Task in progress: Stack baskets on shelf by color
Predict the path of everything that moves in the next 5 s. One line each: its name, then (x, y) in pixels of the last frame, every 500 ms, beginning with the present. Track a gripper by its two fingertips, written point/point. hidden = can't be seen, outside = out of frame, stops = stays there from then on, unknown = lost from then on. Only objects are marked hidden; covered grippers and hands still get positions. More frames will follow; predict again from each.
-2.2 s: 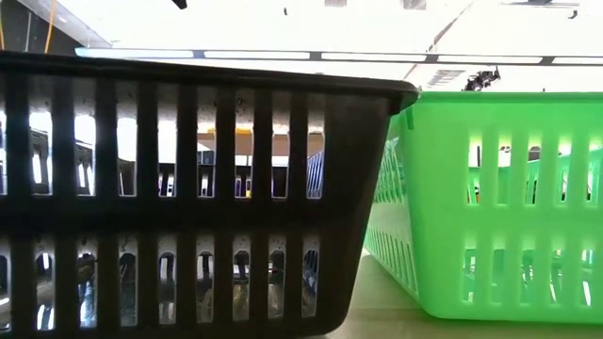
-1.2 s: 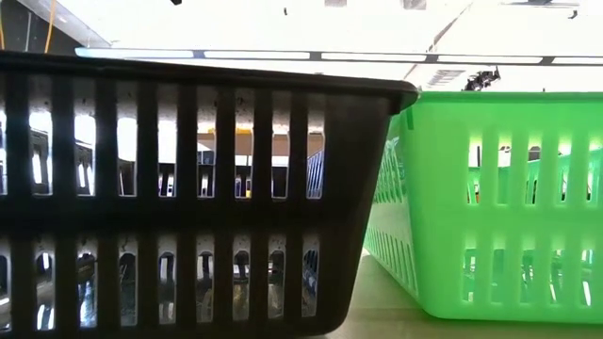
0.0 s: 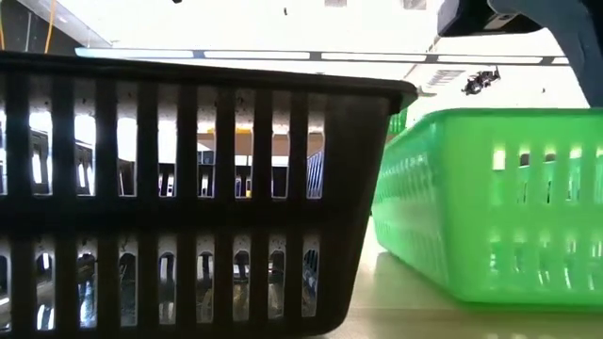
green plastic basket: (509, 204) (469, 92) (431, 74) (394, 62) (357, 51) (375, 73) (379, 77) (378, 89) (377, 99) (377, 105) (376, 110)
robot's left gripper: (178, 3)/outside (178, 3)/outside (177, 3)/outside (179, 4)/outside (181, 5)/outside (182, 6)/outside (188, 5)/outside (186, 5)/outside (186, 5)/outside (197, 3)/outside outside
robot's right gripper: outside (540, 57)/(540, 57) outside outside (357, 39)/(357, 39) (376, 64)/(376, 64) (390, 71)/(390, 71) (386, 86)/(386, 86) (385, 89)/(384, 88) (390, 74)/(389, 73) (386, 59)/(388, 60)

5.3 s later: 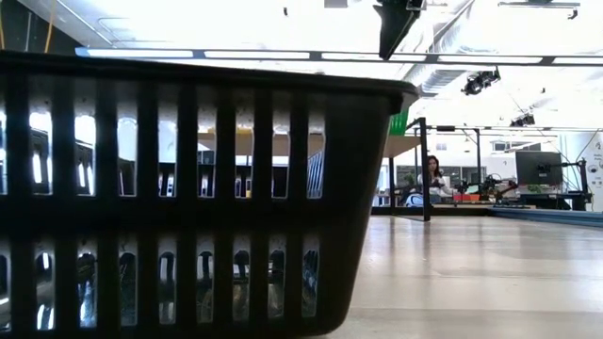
black plastic basket: (187, 196) (187, 196) (187, 196) (187, 196) (161, 197) (162, 146) (239, 74) (292, 43) (299, 49) (303, 65) (307, 83)
robot's left gripper: outside outside outside (106, 67)/outside (64, 243)/outside (66, 176)/(60, 174) (236, 13)/(236, 12) (293, 13)/(293, 13) (291, 37)/(291, 37) (299, 55)/(299, 55) (301, 77)/(301, 77)
robot's right gripper: (382, 58)/(385, 59) (380, 57)/(383, 58) (374, 56)/(378, 57) (374, 56)/(377, 57) (374, 56)/(377, 57) (382, 57)/(384, 58) (400, 27)/(402, 30) (411, 13)/(414, 17) stops

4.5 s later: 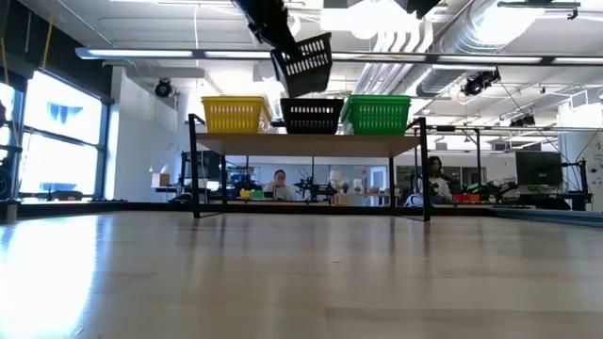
black plastic basket: (303, 65) (307, 83) (306, 91) (308, 91) (310, 99) (310, 105) (310, 111) stops
robot's left gripper: (299, 55)/(299, 55) (301, 77)/(301, 77) (299, 87)/(299, 87) (301, 86)/(301, 86) (303, 84)/(304, 83) (303, 68)/(305, 66) (301, 85)/(304, 85) (295, 60)/(298, 59) (278, 19)/(279, 13) (262, 15)/(262, 7) (260, 13)/(260, 4)
robot's right gripper: (409, 14)/(415, 18) (409, 15)/(416, 19) (408, 15)/(416, 19) (408, 14)/(416, 19) (408, 12)/(416, 17) outside/(415, 4) outside/(415, 6) outside outside outside outside

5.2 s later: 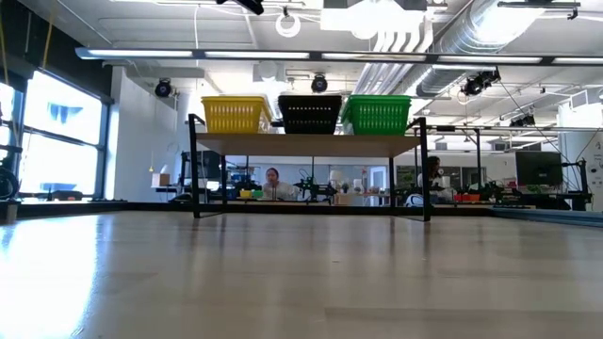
yellow plastic basket: hidden hidden hidden hidden hidden (349, 36) (292, 45) (282, 43) stops
robot's left gripper: (260, 13)/(260, 4) (260, 13)/(260, 4) (260, 13)/(260, 4) (259, 4)/outside outside outside outside outside (265, 26)/(257, 29) (259, 33)/(258, 34) (253, 35)/(252, 35)
robot's right gripper: outside outside outside outside (580, 80)/(581, 80) (397, 44)/(397, 44) (345, 48)/(345, 48) (334, 46)/(334, 46) (333, 43)/(333, 43) (333, 42)/(333, 42) (327, 36)/(338, 44)

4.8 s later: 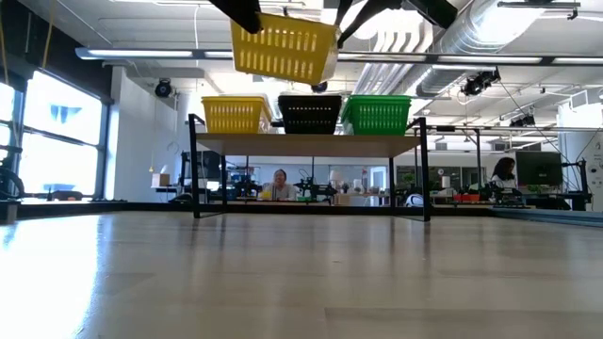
yellow plastic basket: (284, 47) (280, 40) (276, 28) (260, 30) (248, 47) (243, 74) (236, 91) (239, 102) (238, 112) stops
robot's left gripper: (257, 34)/(256, 34) (240, 31)/(240, 31) outside (240, 3)/(240, 3) (235, 20)/(235, 20) (228, 57)/(228, 57) (221, 75)/(221, 75) (225, 88)/(225, 88) (227, 87)/(224, 87) (232, 39)/(232, 35) outside
robot's right gripper: (332, 40)/(334, 42) (325, 22)/(344, 37) outside/(358, 9) outside outside outside outside outside outside outside outside

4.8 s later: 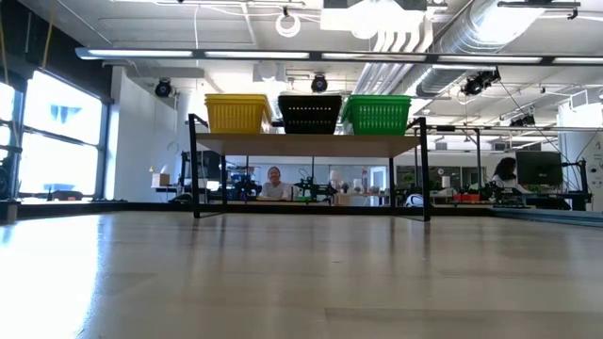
robot's left gripper: outside outside outside (119, 9)/outside (140, 43)/(126, 24) (151, 96)/(142, 80) (155, 100)/(151, 84) stops
robot's right gripper: outside outside outside outside outside outside/(493, 9) outside/(475, 8) (487, 25)/(476, 45) (492, 44)/(479, 65) (493, 68)/(480, 86) (493, 69)/(480, 87)

